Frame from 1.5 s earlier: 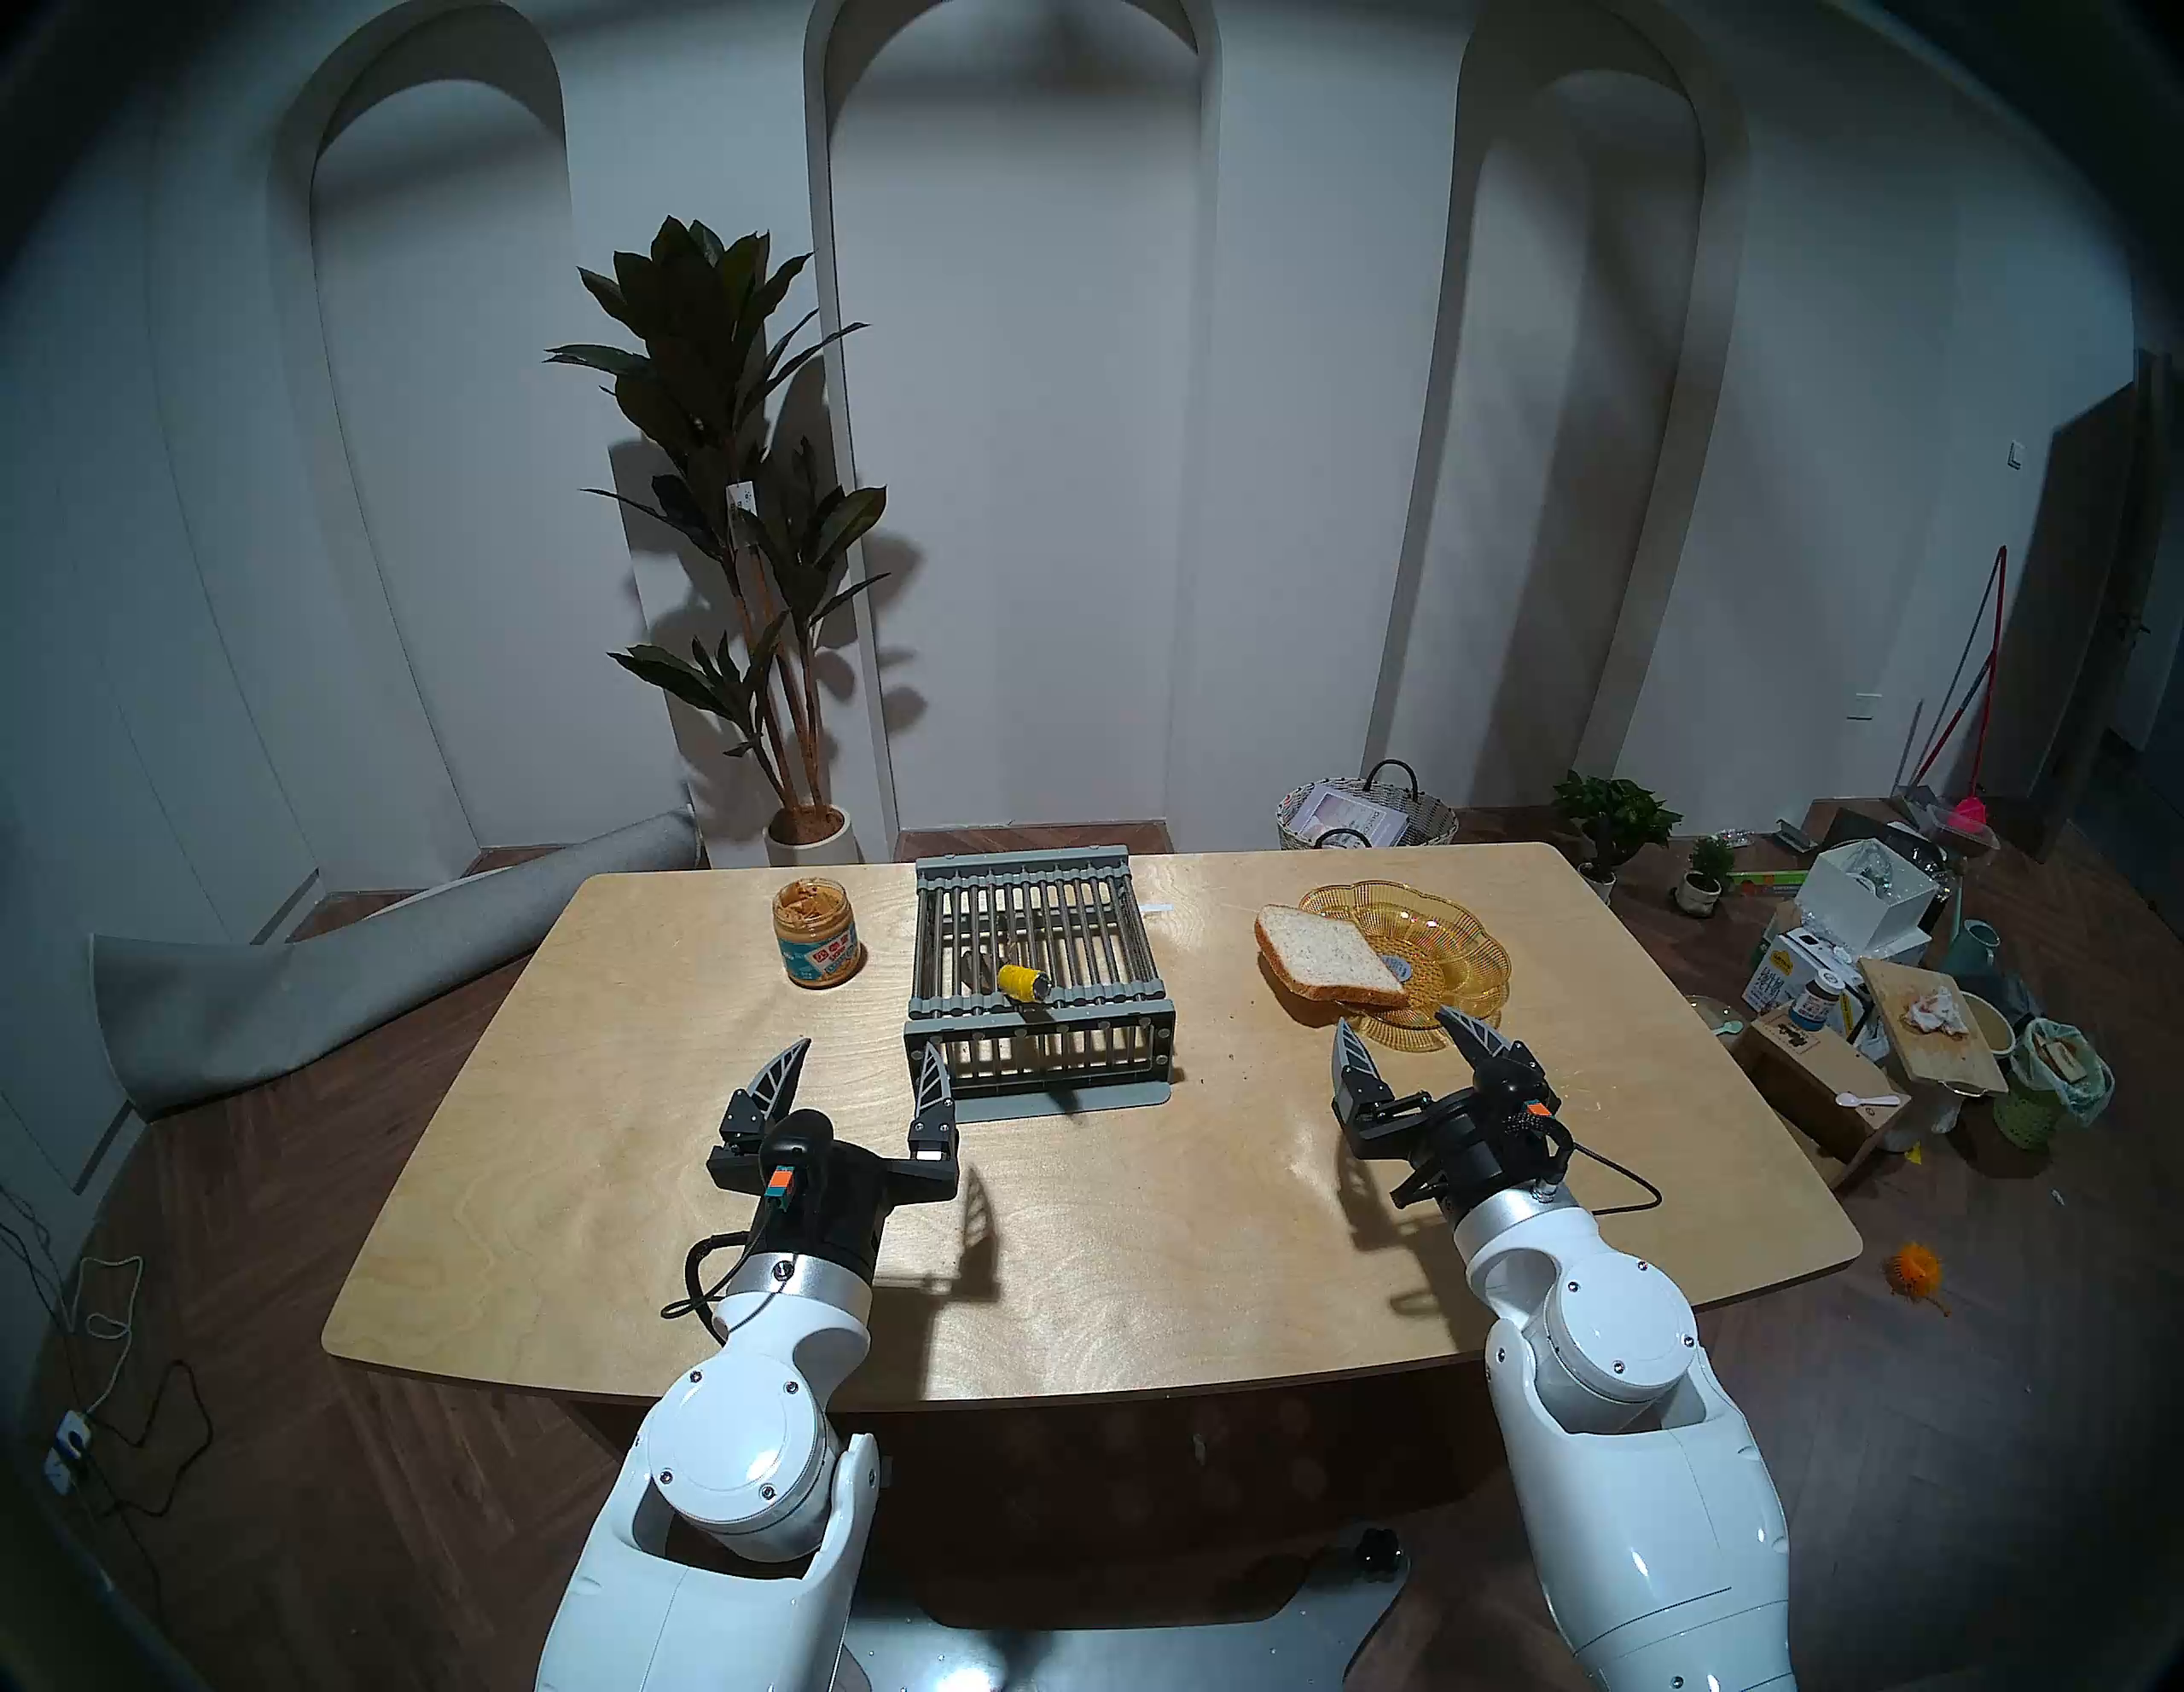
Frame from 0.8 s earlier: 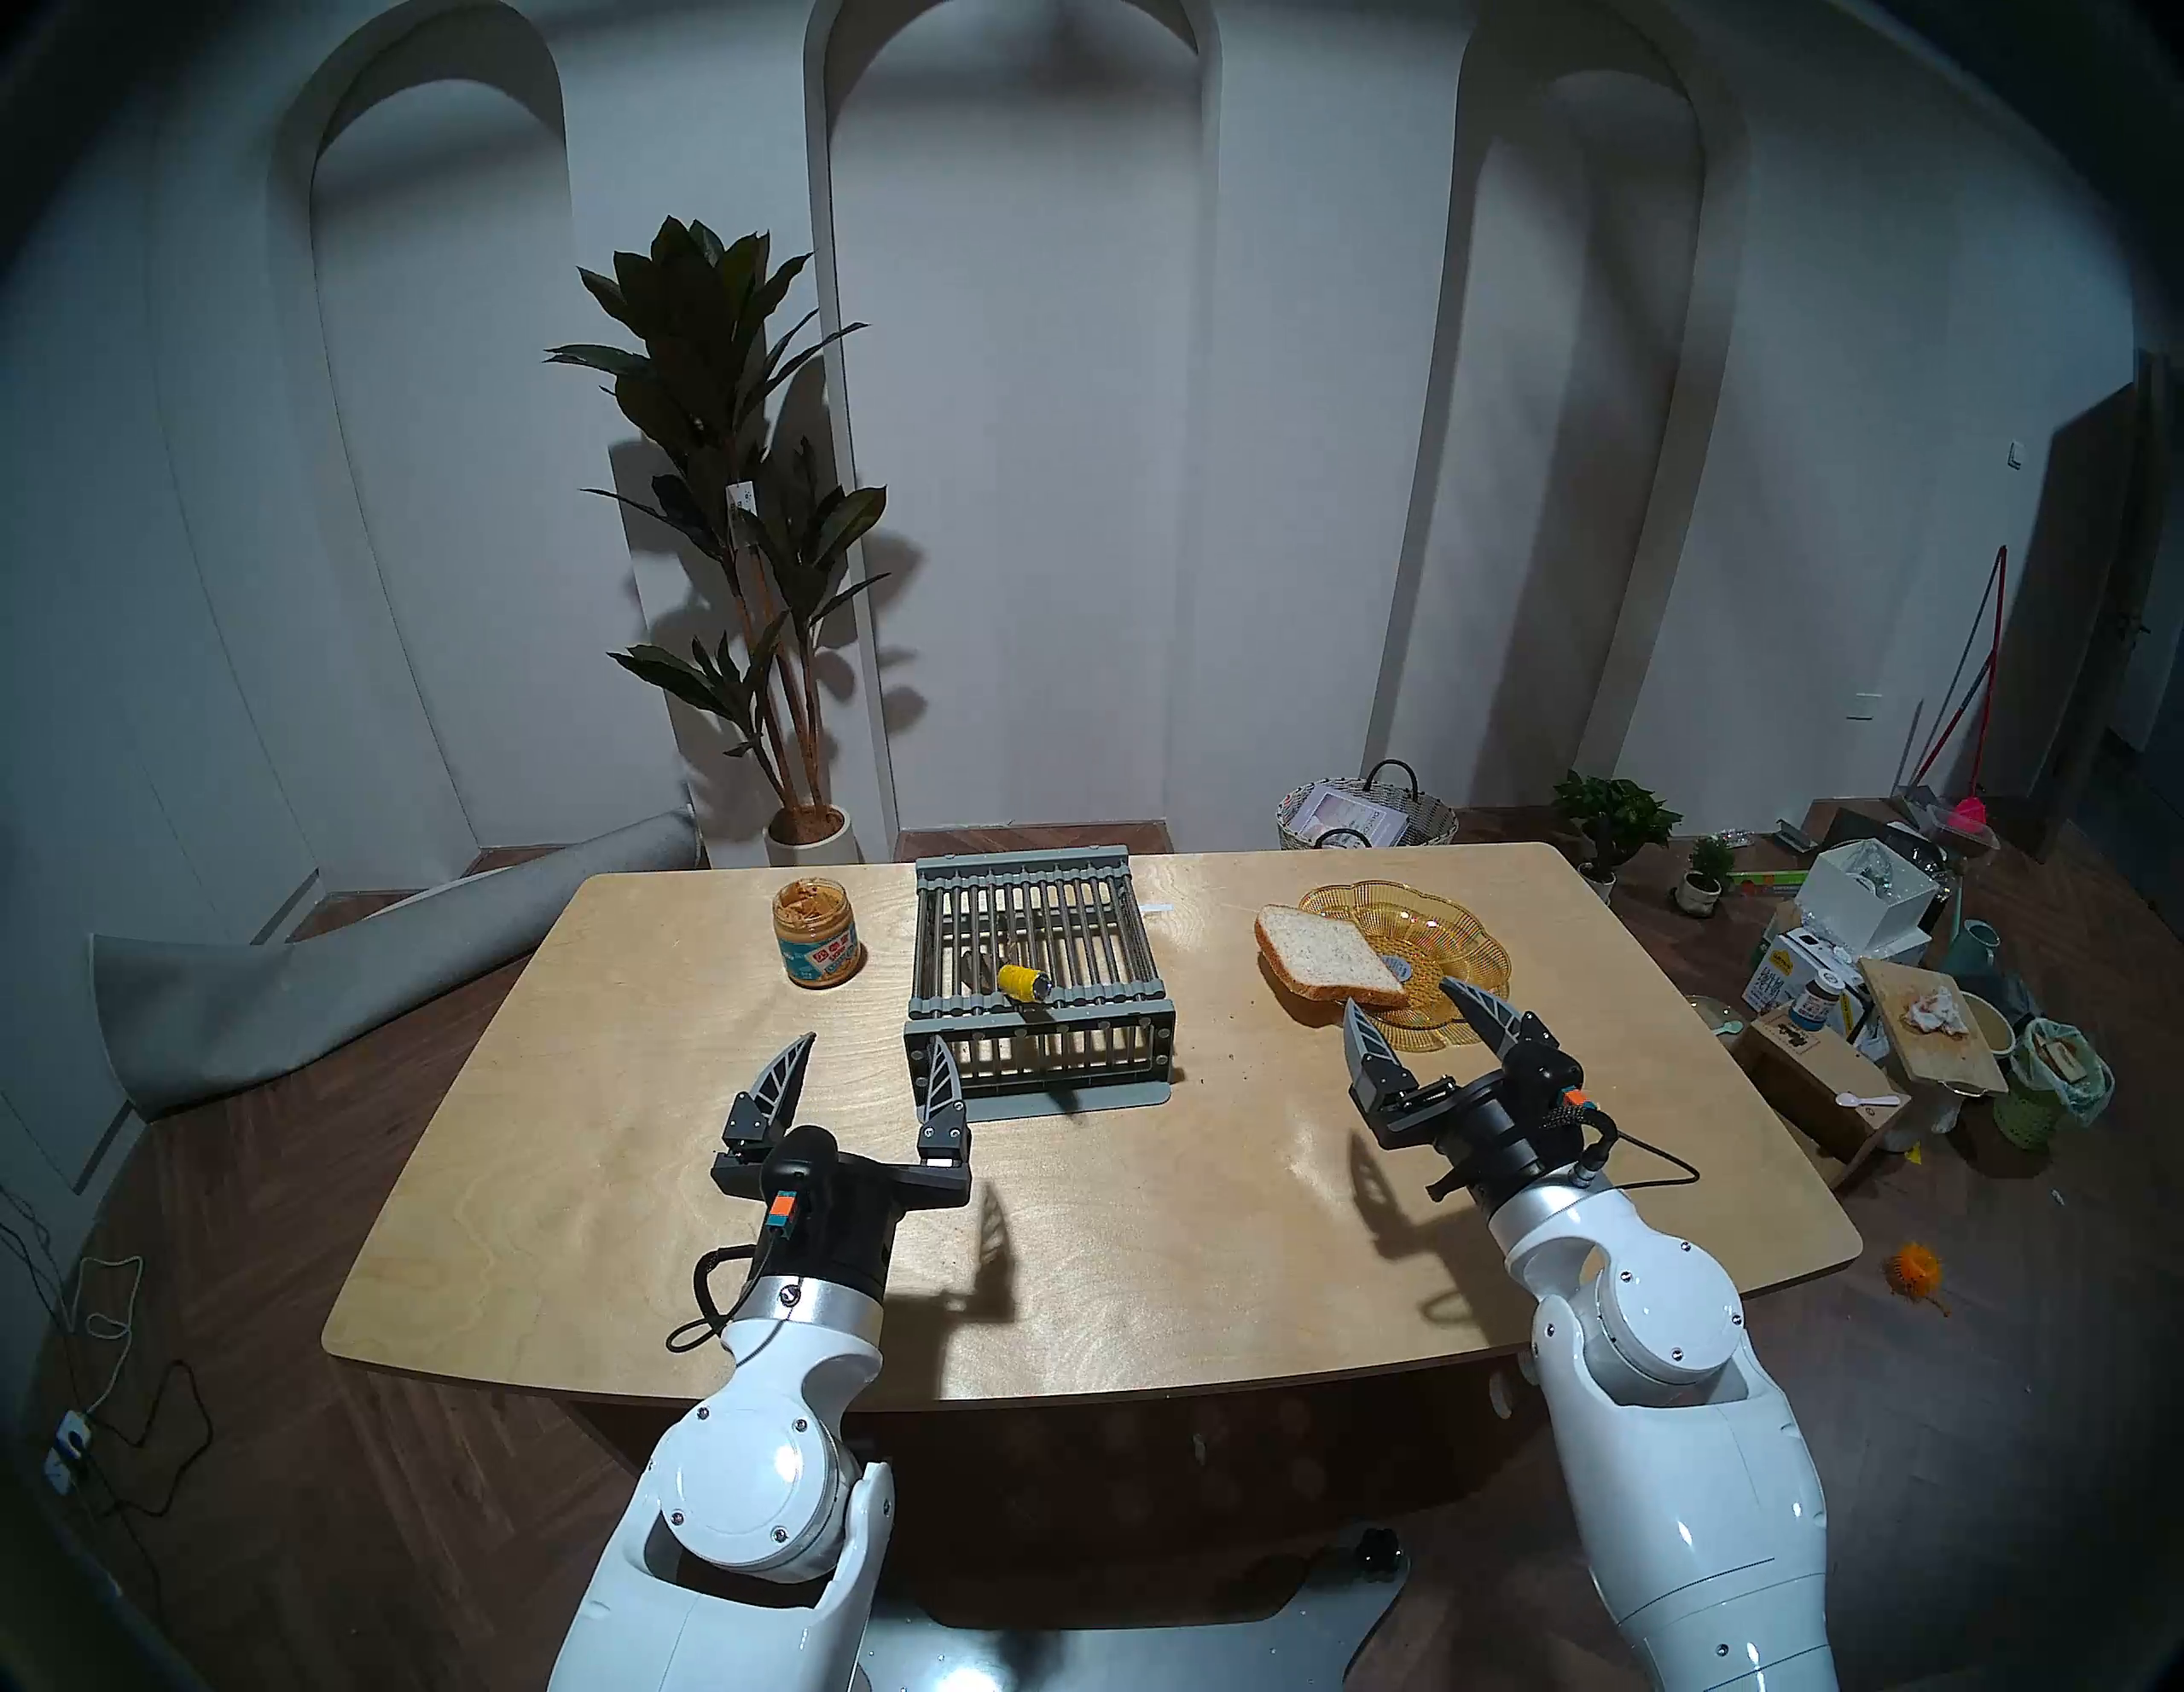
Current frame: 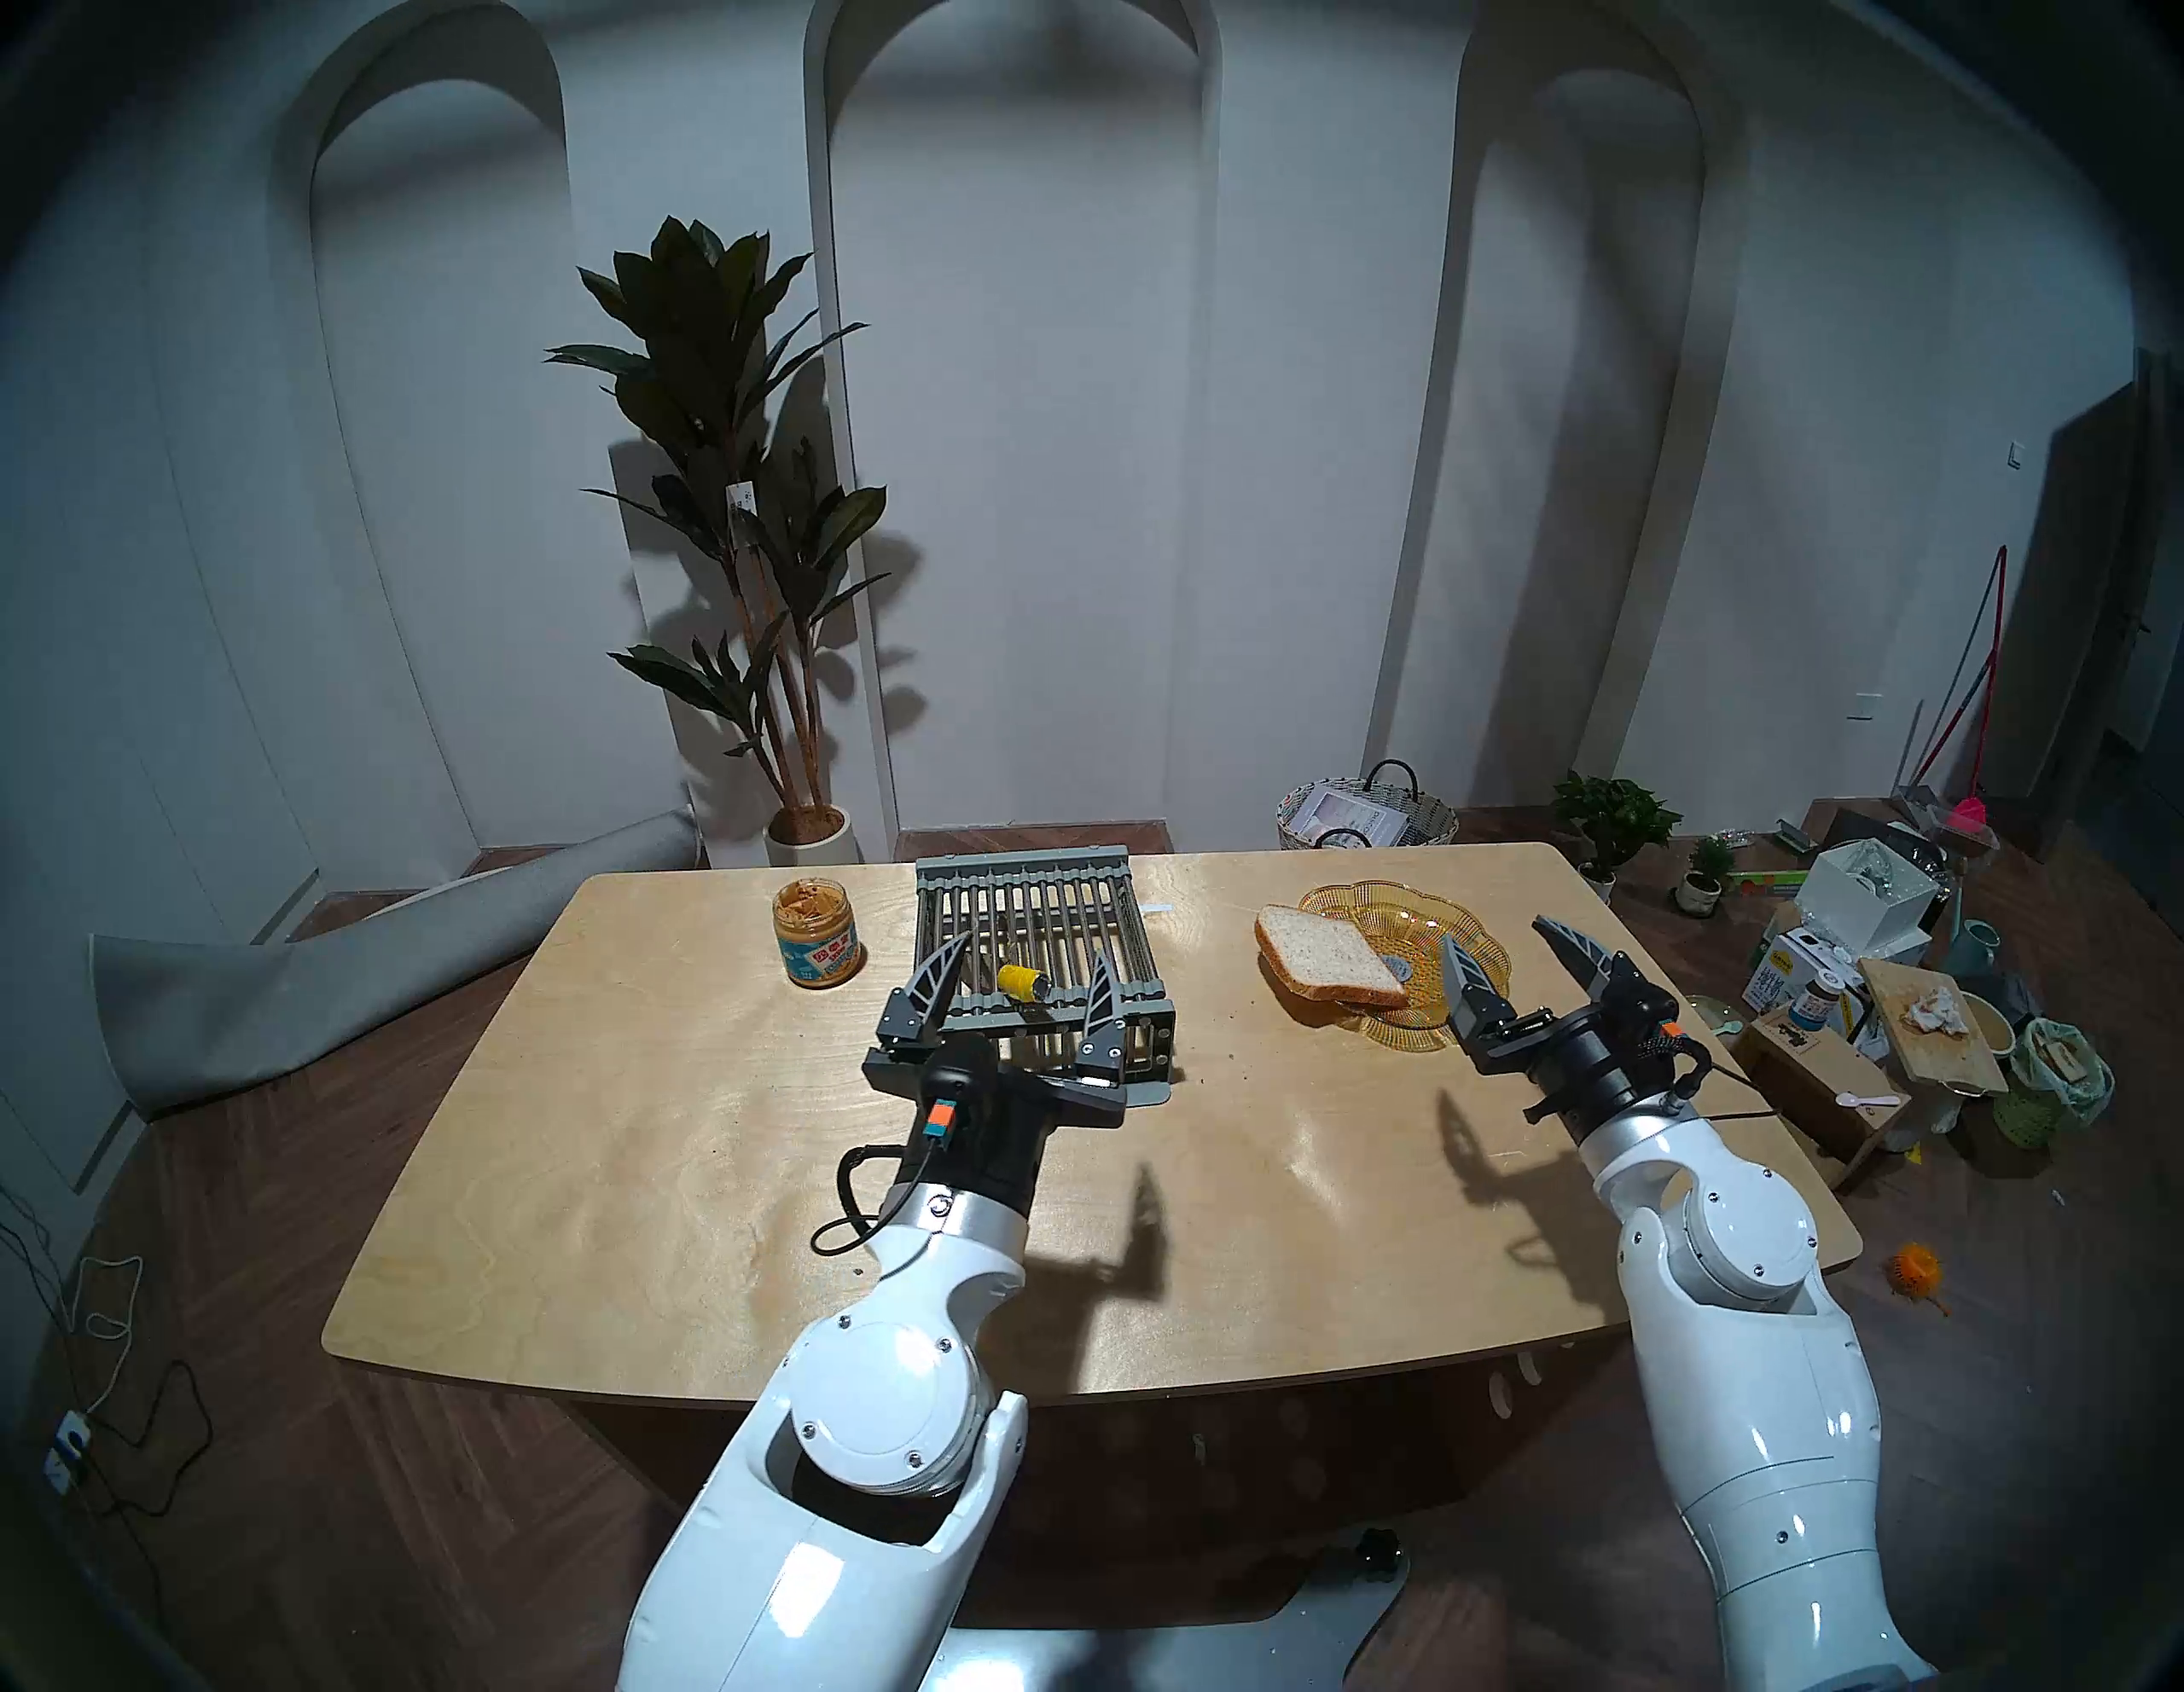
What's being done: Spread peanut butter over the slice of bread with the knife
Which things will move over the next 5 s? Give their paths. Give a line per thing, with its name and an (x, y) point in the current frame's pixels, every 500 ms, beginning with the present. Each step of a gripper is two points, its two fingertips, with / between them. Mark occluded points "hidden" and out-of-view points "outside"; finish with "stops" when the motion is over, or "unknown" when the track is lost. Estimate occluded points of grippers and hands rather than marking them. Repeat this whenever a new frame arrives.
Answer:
robot's left gripper: (964, 939)/(1086, 955) (1013, 956)/(1130, 971) (986, 956)/(1098, 958) (964, 968)/(1071, 953) (985, 964)/(1089, 950) (982, 956)/(1083, 942) (968, 967)/(1066, 952) (962, 956)/(1060, 941) (971, 955)/(1044, 944) (998, 948)/(1023, 945) (1005, 915)/(1018, 913)
robot's right gripper: (1518, 915)/(1433, 933) (1566, 882)/(1481, 896) (1597, 863)/(1513, 874) (1609, 858)/(1526, 867) (1616, 857)/(1532, 862) (1617, 857)/(1532, 862) (1598, 857)/(1511, 864) stops

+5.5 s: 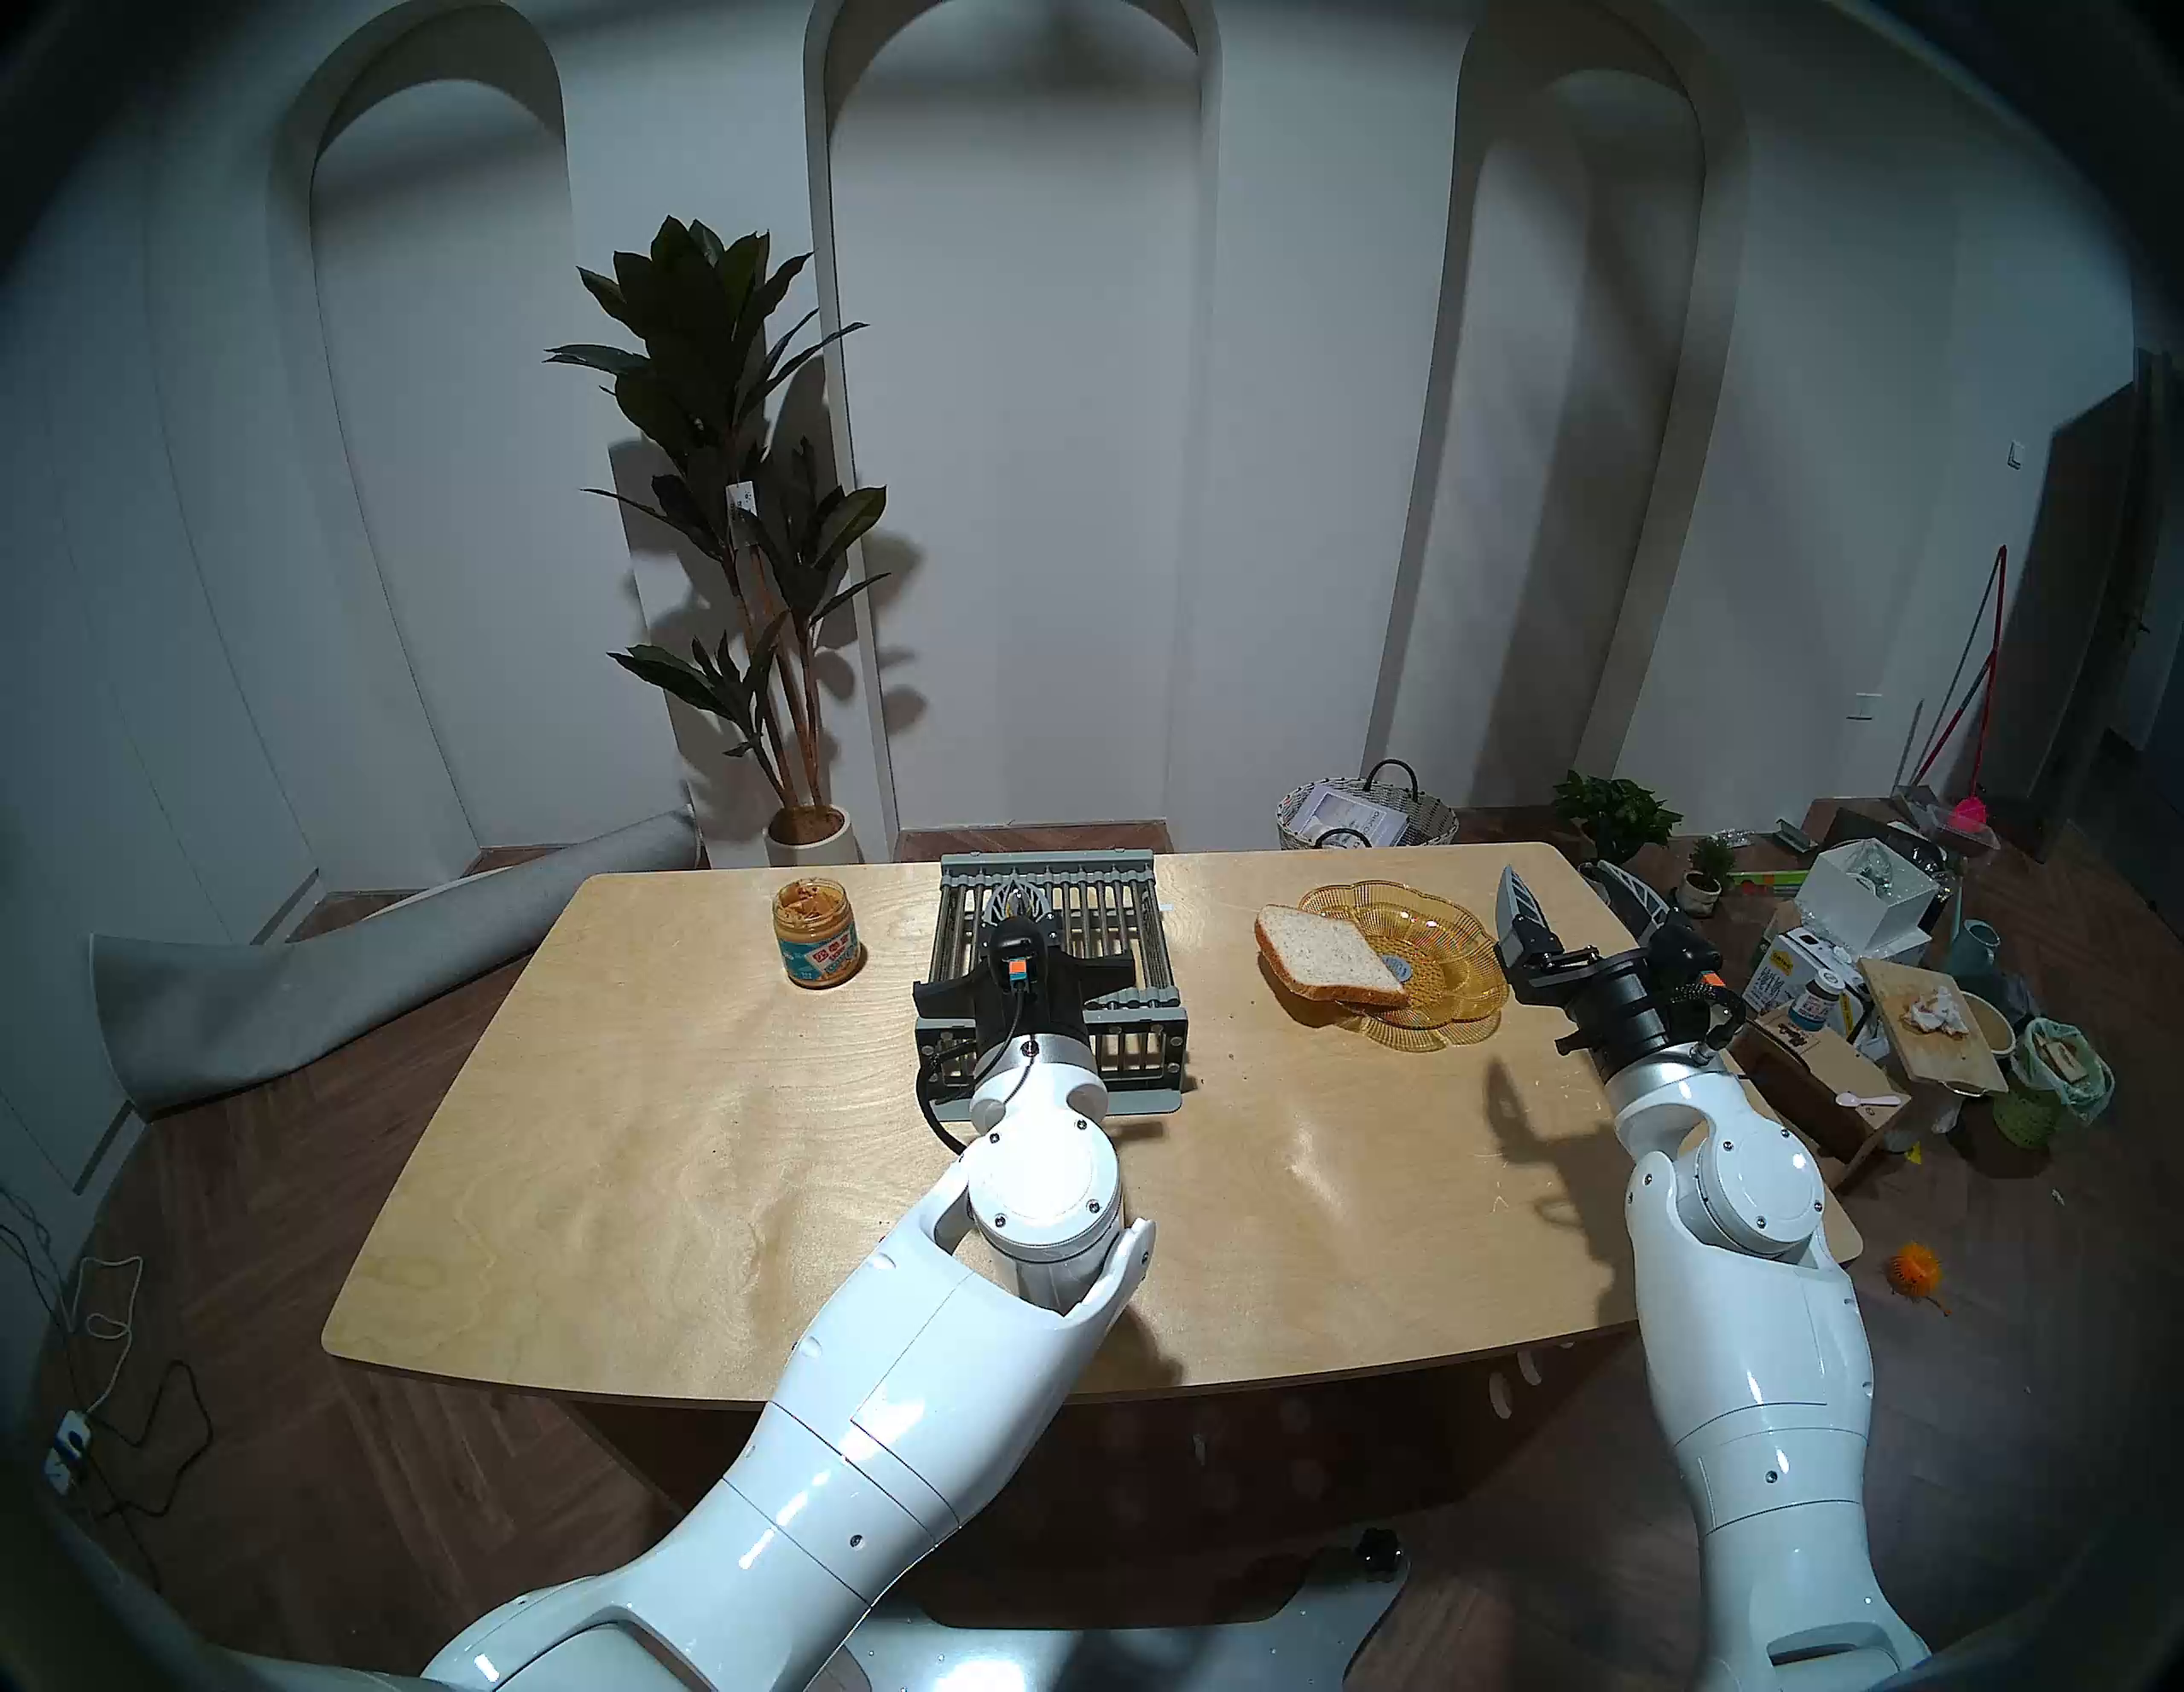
yellow-handled knife: hidden hidden hidden hidden hidden (807, 816) (813, 840) (819, 863) (812, 866) stops
robot's left gripper: (1002, 885)/(1013, 884) (1005, 827)/(1015, 826) (932, 759)/(943, 759) (871, 776)/(881, 778) (828, 789)/(838, 792) (811, 760)/(820, 762) (815, 787)/(823, 790) (845, 822)/(852, 826) (826, 826)/(832, 830) stops
robot's right gripper: (1582, 858)/(1493, 863) (1579, 859)/(1491, 863) (1544, 852)/(1456, 859) (1521, 832)/(1430, 843) (1503, 840)/(1411, 852) (1482, 833)/(1387, 844) (1460, 832)/(1364, 843) (1463, 832)/(1366, 841) (1470, 831)/(1373, 838) (1472, 842)/(1375, 848) (1471, 852)/(1375, 858)

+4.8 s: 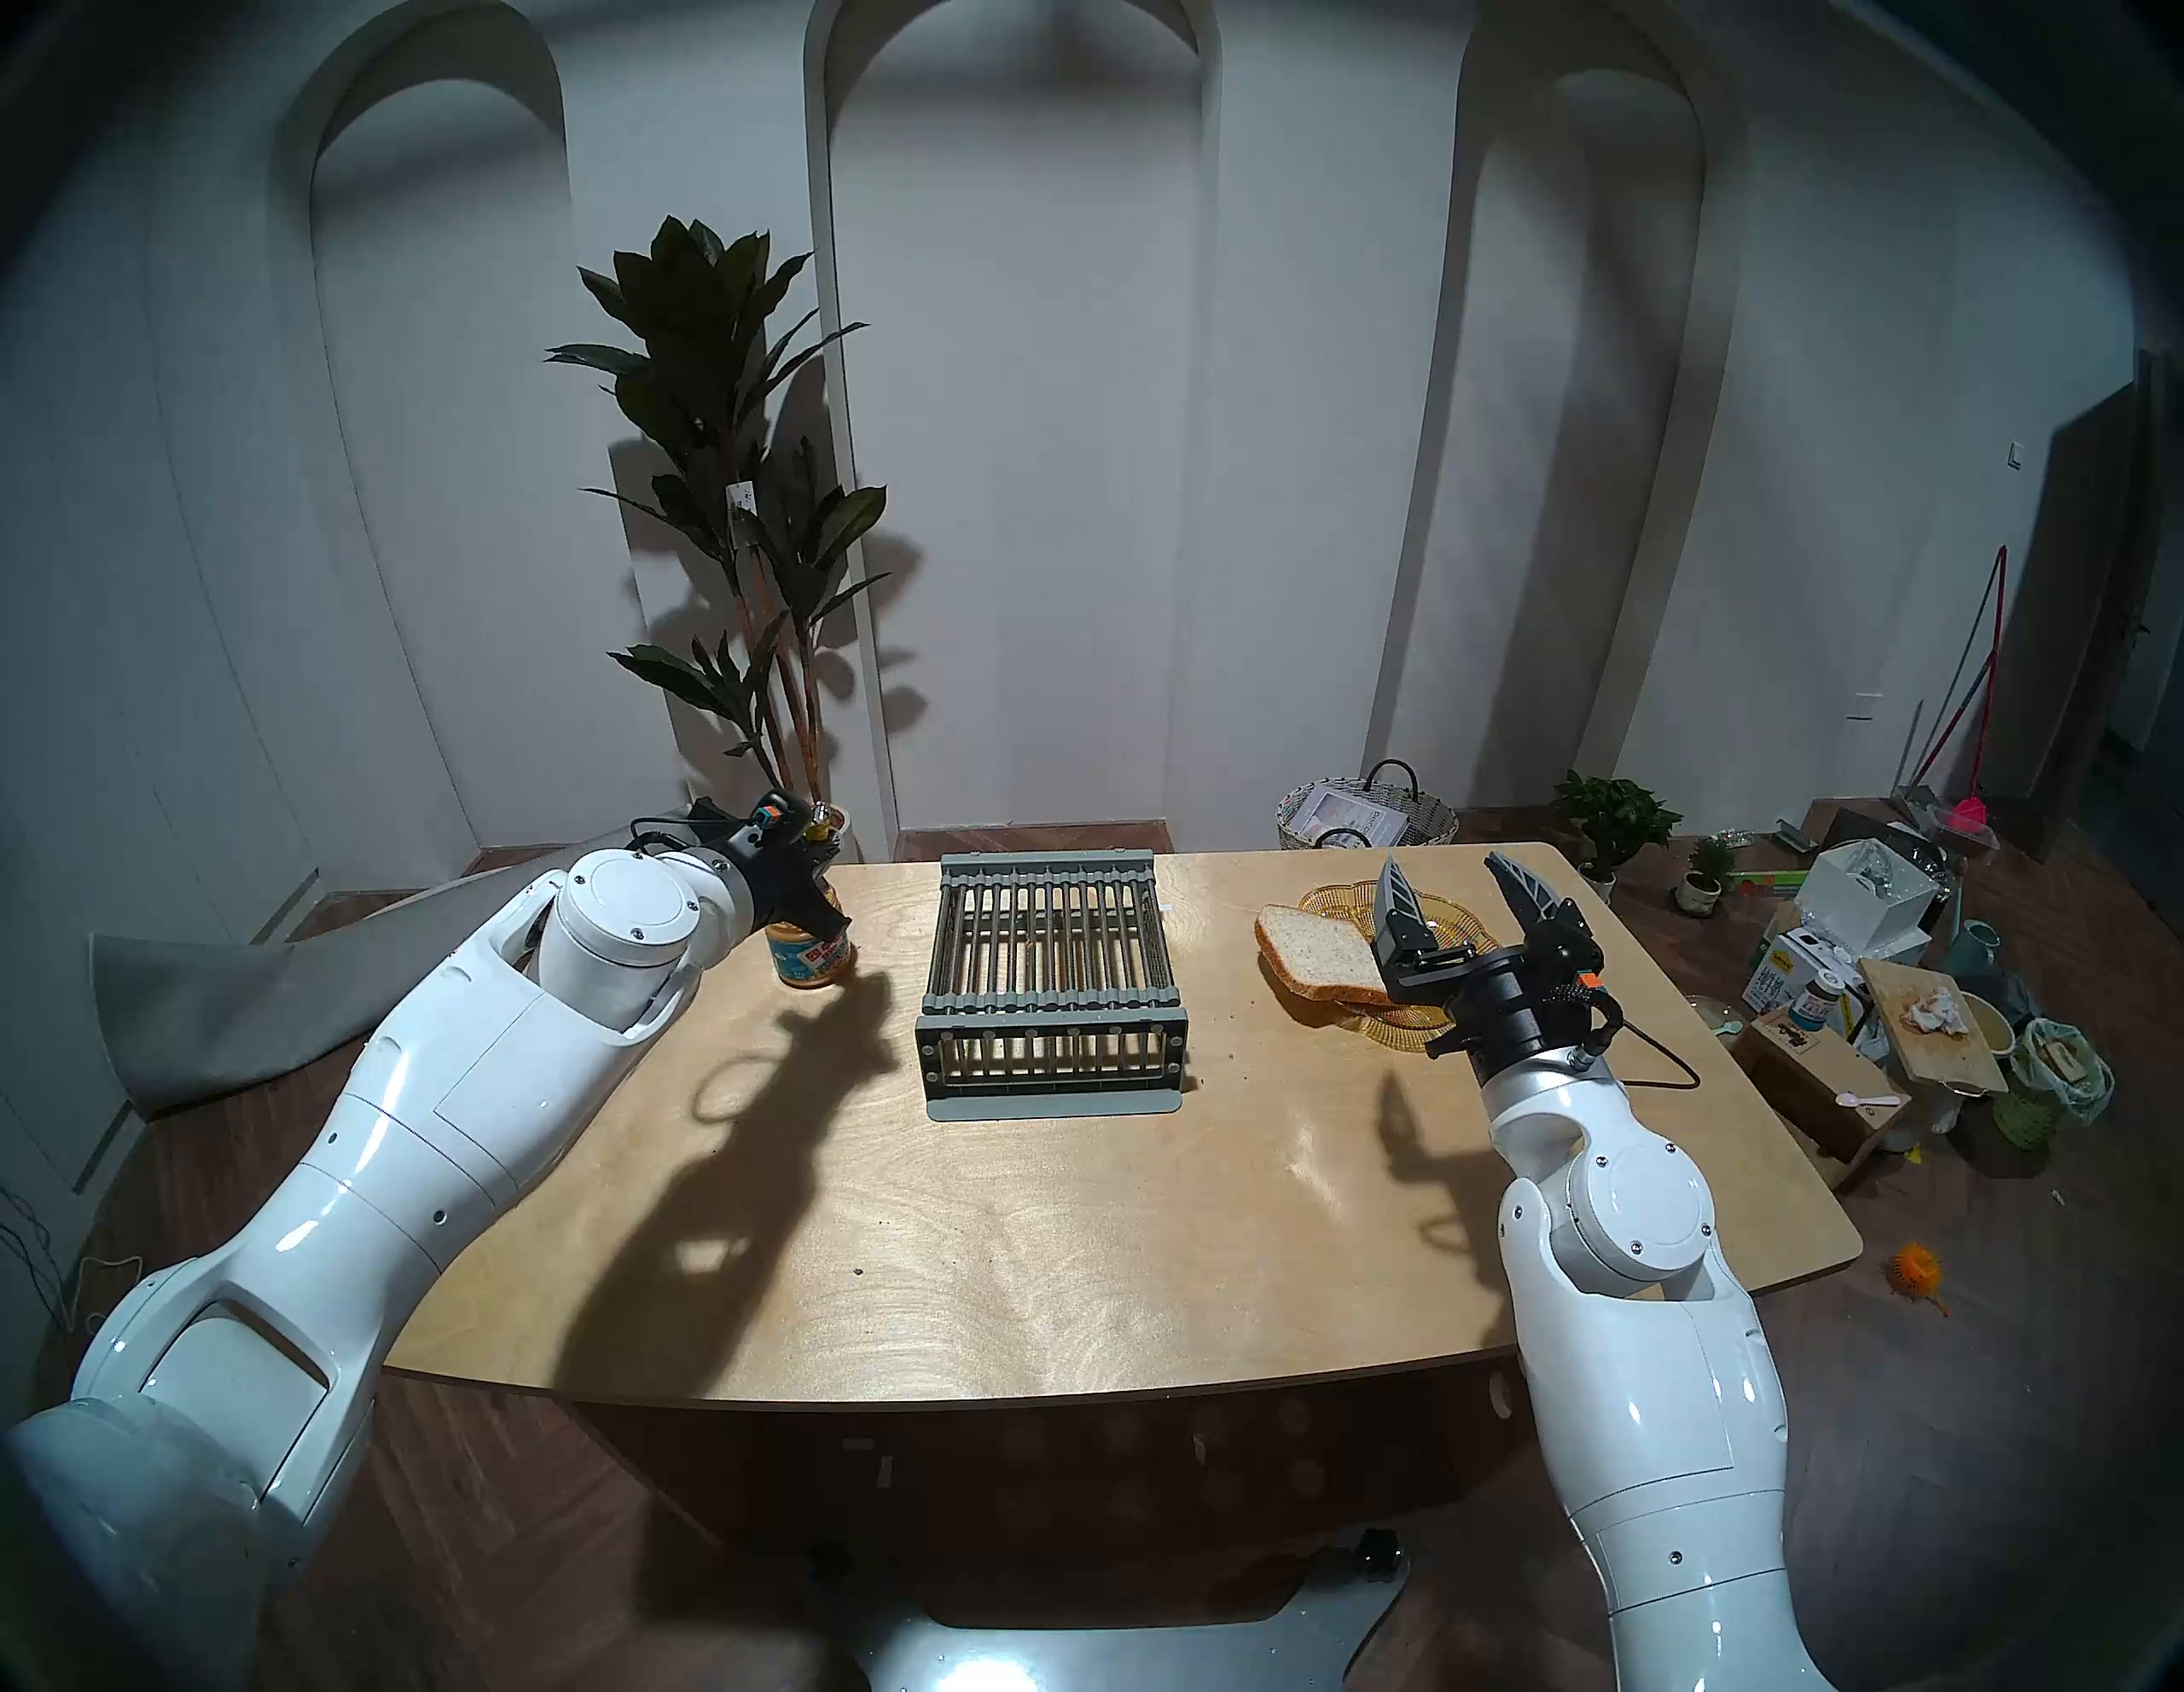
yellow-handled knife: (805, 877) (795, 877) (790, 877) (783, 877) (779, 874) (773, 862) (771, 846) stops
peanut butter jar: (805, 935) (785, 945) (771, 948) stops
robot's left gripper: (823, 833)/(829, 839) (812, 830)/(818, 835) (811, 831)/(817, 837) (810, 827)/(815, 833) (806, 823)/(812, 829) (805, 816)/(810, 822) (807, 797)/(813, 803) (817, 776)/(822, 781) (826, 755)/(830, 760) (829, 761)/(834, 765) (800, 783)/(805, 787)

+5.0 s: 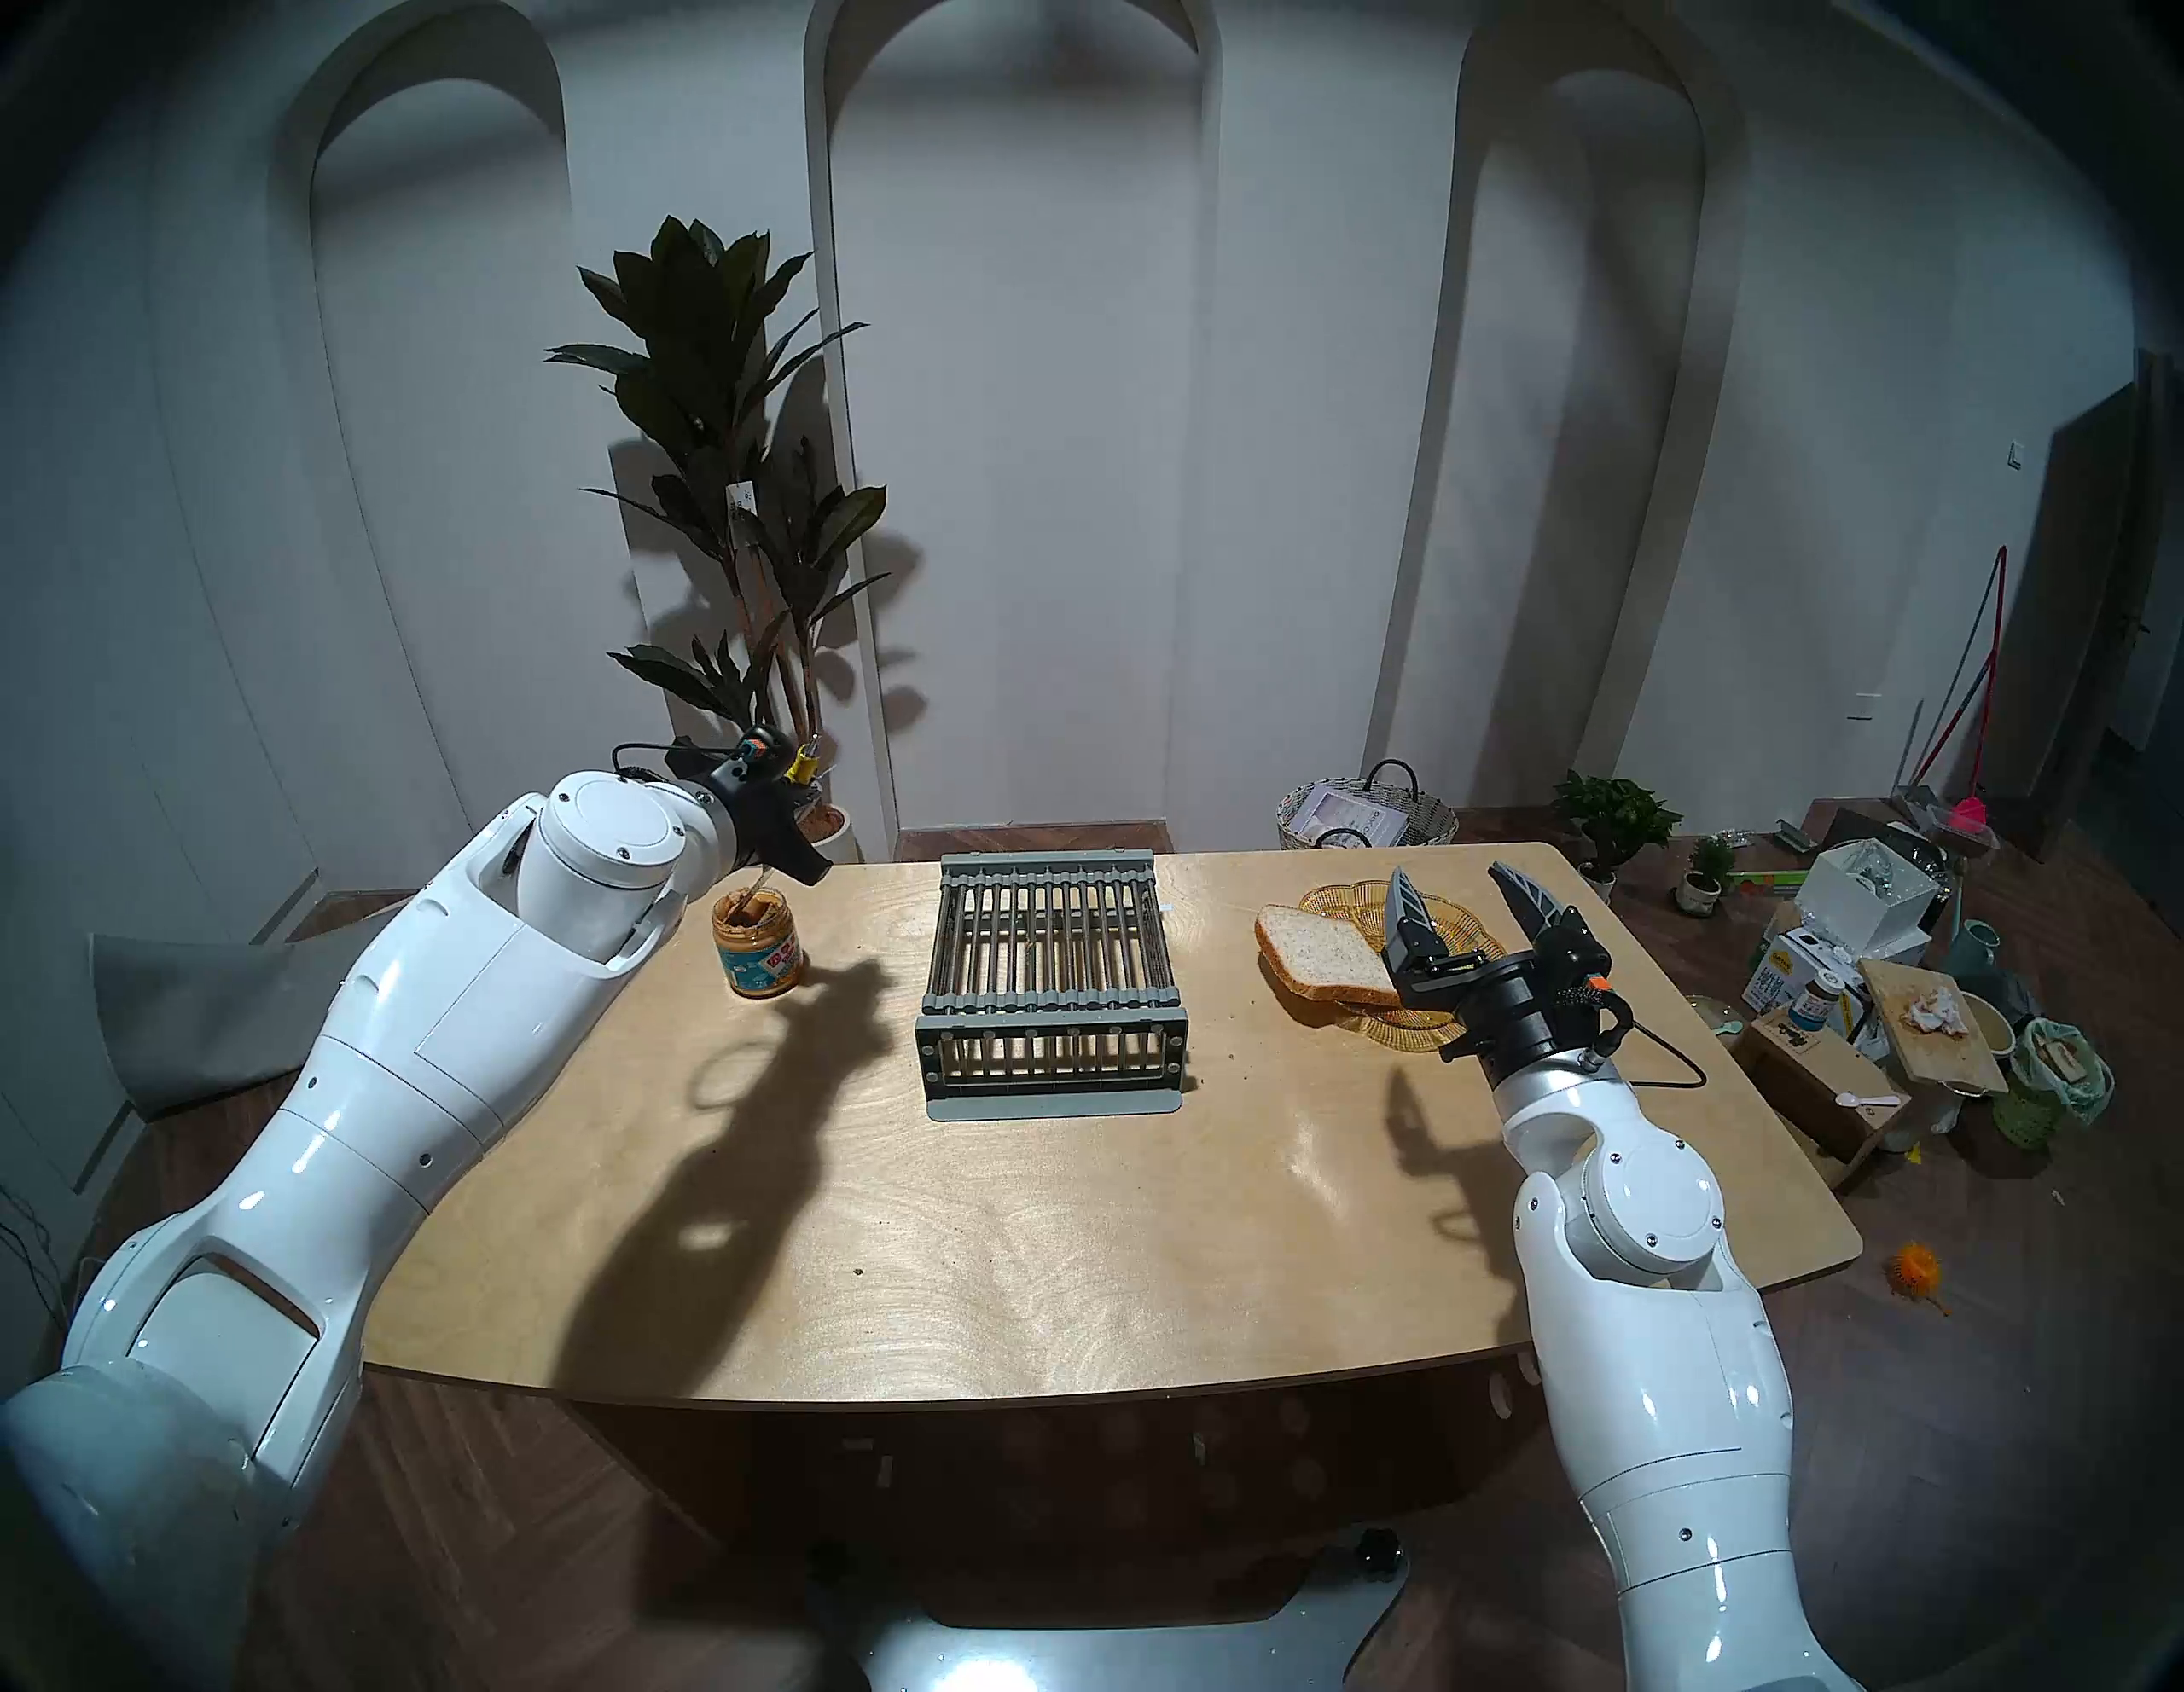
yellow-handled knife: (775, 836) (775, 846) (792, 873) (798, 870) (802, 870) (805, 866) (805, 863) (808, 846) (853, 773) (926, 672) (1003, 615)
robot's left gripper: (800, 783)/(805, 787) (806, 807)/(810, 811) (829, 827)/(833, 832) (828, 823)/(832, 828) (835, 827)/(838, 832) (842, 823)/(844, 828) (844, 819)/(847, 825) (849, 805)/(852, 810) (883, 750)/(886, 755) (948, 551)/(954, 556) (1002, 519)/(1009, 522)
robot's right gripper: (1476, 861)/(1384, 867) (1475, 863)/(1382, 868) (1482, 869)/(1389, 872) (1488, 877)/(1397, 879) (1493, 879)/(1404, 881) (1499, 882)/(1411, 882) (1501, 882)/(1413, 882) (1499, 882)/(1412, 882) (1489, 881)/(1402, 881) (1521, 845)/(1429, 849) (1636, 815)/(1543, 820)

